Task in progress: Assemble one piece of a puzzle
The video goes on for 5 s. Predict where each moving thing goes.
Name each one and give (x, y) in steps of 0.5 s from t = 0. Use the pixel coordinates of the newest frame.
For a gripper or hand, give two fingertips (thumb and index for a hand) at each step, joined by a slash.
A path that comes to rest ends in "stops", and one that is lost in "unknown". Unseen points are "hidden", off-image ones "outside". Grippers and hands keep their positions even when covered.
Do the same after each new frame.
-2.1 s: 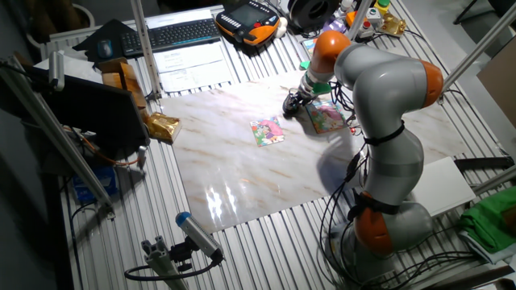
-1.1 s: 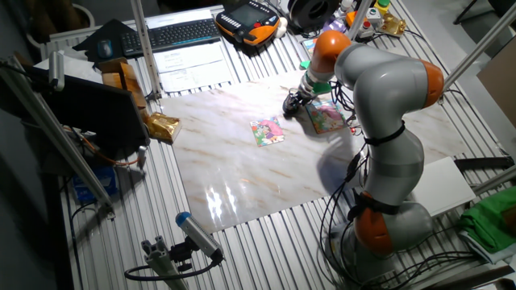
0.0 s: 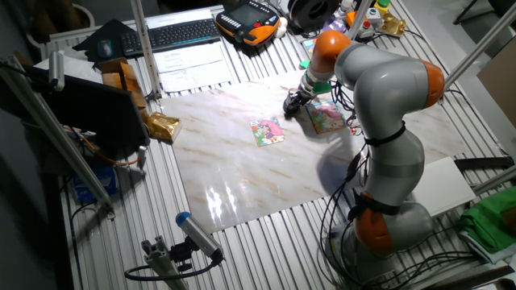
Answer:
small colorful puzzle piece: (289, 106) (288, 103) (285, 102) (279, 106) (277, 109) (275, 111) (274, 112) (274, 111) (275, 111) (273, 113) (269, 115)
robot gripper: (288, 103)/(289, 109) (287, 99)/(289, 106) (284, 99)/(285, 105) (278, 103)/(280, 109) (276, 105)/(278, 111) (274, 107)/(275, 114) (273, 109)/(274, 115) (273, 108)/(275, 115) (274, 108)/(276, 114) (273, 109)/(274, 116) (268, 112)/(270, 118)

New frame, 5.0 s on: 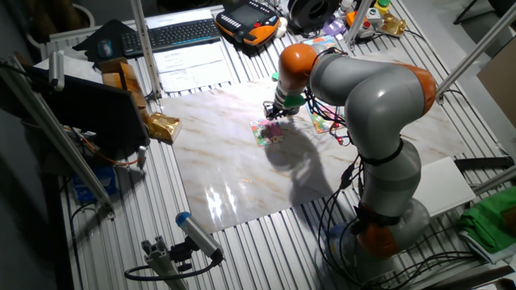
small colorful puzzle piece: (269, 115) (263, 119) (258, 123) stops
robot gripper: (268, 112)/(270, 118) (262, 116)/(264, 122) (257, 120)/(259, 126) stops

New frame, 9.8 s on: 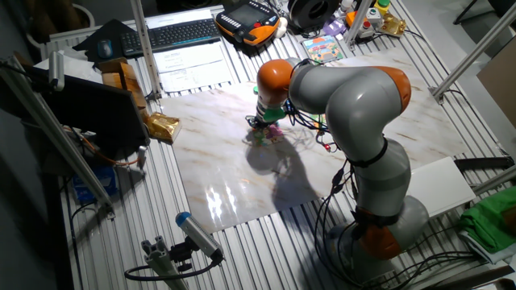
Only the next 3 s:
robot gripper: (252, 122)/(257, 128) (257, 119)/(263, 125) (264, 114)/(270, 120) (278, 106)/(284, 111) (288, 101)/(294, 106) (292, 101)/(298, 106) (295, 101)/(301, 106)
human hand: outside outside outside outside (194, 7)/(190, 16) (198, 11)/(196, 21) (201, 14)/(200, 24)

